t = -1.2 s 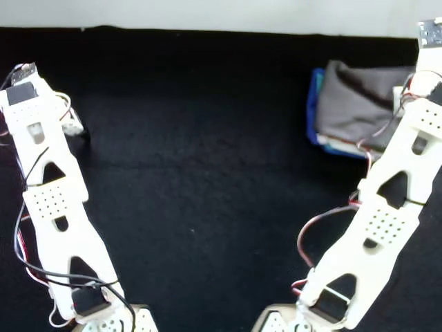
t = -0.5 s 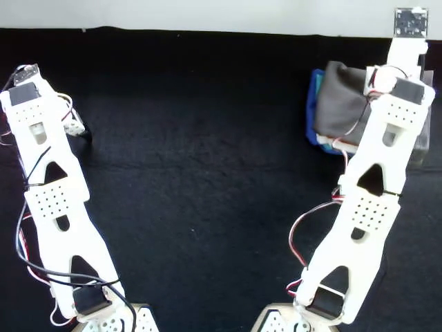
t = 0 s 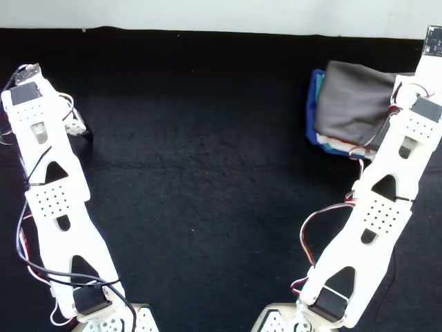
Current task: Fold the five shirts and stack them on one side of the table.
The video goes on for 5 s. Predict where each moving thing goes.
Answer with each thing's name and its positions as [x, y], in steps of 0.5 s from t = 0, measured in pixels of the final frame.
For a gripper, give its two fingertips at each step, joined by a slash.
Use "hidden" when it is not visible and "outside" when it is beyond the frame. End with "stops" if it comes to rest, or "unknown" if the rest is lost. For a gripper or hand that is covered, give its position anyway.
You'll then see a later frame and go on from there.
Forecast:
left gripper: [88, 142]/[92, 140] [88, 142]/[92, 140] [86, 125]/[91, 122] [78, 154]/[85, 151] [87, 210]/[94, 207] [101, 268]/[108, 267] [114, 284]/[120, 285] [124, 285]/[130, 283] stops
right gripper: [403, 113]/[397, 111] [411, 120]/[405, 118] [421, 112]/[414, 110] [401, 116]/[394, 113] [370, 176]/[362, 173] [338, 249]/[330, 247] [316, 271]/[309, 269] [309, 277]/[302, 276] stops

